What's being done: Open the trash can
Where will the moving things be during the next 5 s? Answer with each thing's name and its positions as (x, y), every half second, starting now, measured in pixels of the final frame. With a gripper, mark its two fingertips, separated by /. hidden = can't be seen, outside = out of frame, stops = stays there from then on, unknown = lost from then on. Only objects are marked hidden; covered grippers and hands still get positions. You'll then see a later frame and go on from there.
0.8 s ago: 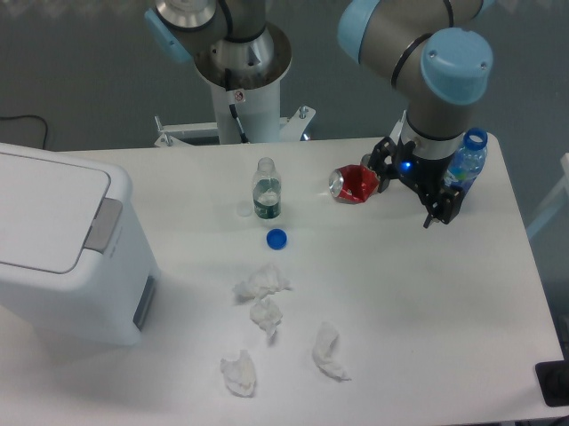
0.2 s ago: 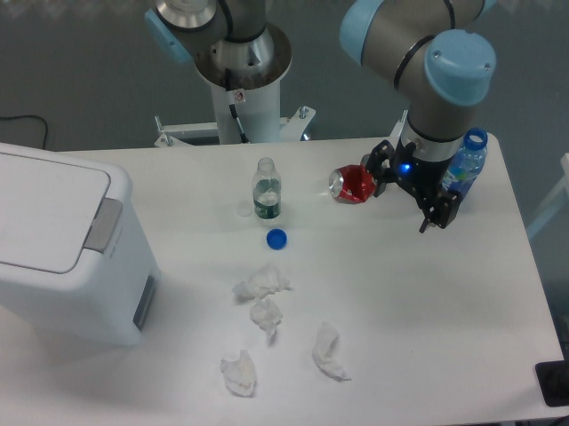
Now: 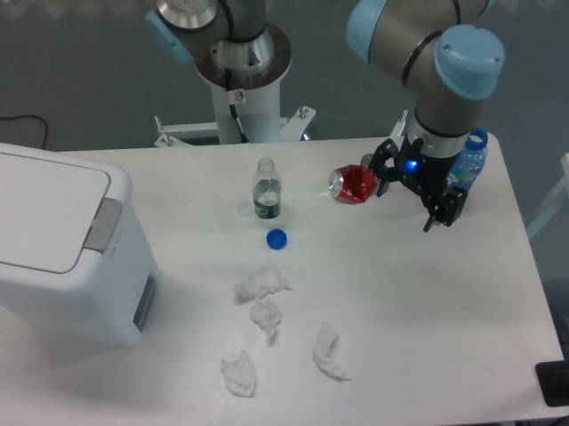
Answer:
gripper: (431, 225)/(388, 194) (441, 227)/(391, 203) (390, 222)/(338, 204) (279, 220)/(267, 215) (205, 211)/(196, 207) (160, 231)/(150, 226) (142, 229)/(135, 225) (124, 227)/(115, 222) stops

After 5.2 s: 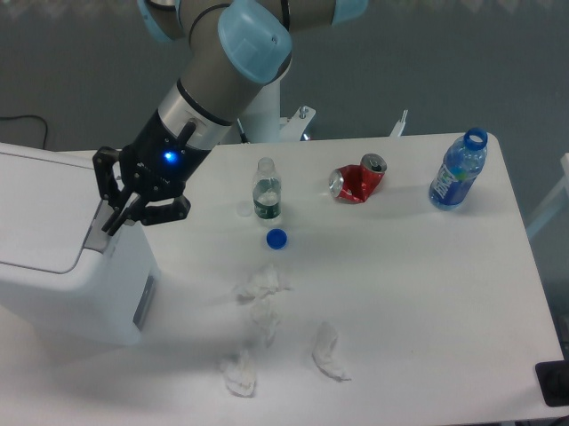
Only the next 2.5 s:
gripper: (124, 230)/(116, 225) (126, 233)/(117, 227) (126, 233)/(118, 228) (127, 234)/(118, 228) (144, 237)/(110, 216) (248, 240)/(186, 209)

